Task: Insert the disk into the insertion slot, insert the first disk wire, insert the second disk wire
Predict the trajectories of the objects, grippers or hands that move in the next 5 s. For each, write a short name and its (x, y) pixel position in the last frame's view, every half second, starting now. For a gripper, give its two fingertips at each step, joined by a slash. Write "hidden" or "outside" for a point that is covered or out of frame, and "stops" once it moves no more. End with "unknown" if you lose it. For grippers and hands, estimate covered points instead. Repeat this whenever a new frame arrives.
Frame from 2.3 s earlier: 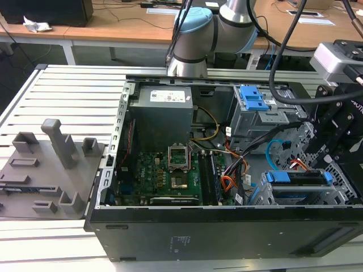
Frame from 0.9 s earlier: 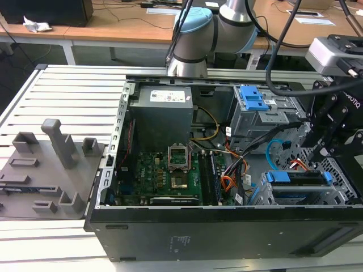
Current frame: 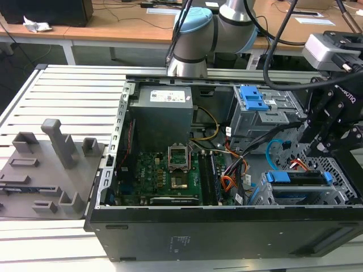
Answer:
gripper: (306, 141)/(313, 153) (304, 138)/(311, 150) (303, 138)/(312, 150) (289, 134)/(297, 145) (281, 138)/(288, 149) (281, 139)/(288, 150) (283, 143)/(285, 146) (283, 143)/(285, 146) (284, 144)/(285, 146) (287, 150)/(289, 152) (290, 156)/(292, 159)

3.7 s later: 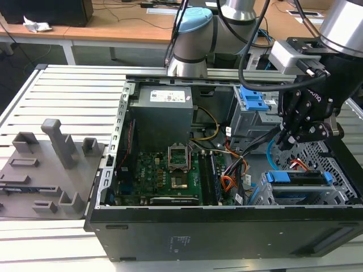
blue SATA cable: (275, 152) (275, 153) (276, 154) (277, 156) (277, 157) (278, 157) (278, 157) (279, 158) (280, 158) (282, 158) (284, 159)
gripper: (283, 143)/(285, 146) (285, 146)/(287, 149) (288, 153)/(290, 156) (290, 157)/(292, 160) (290, 157)/(292, 160) (290, 157)/(292, 160) (291, 158)/(293, 161) (293, 162)/(294, 165) (296, 164)/(297, 167) (299, 166)/(301, 169) (301, 167)/(302, 170)

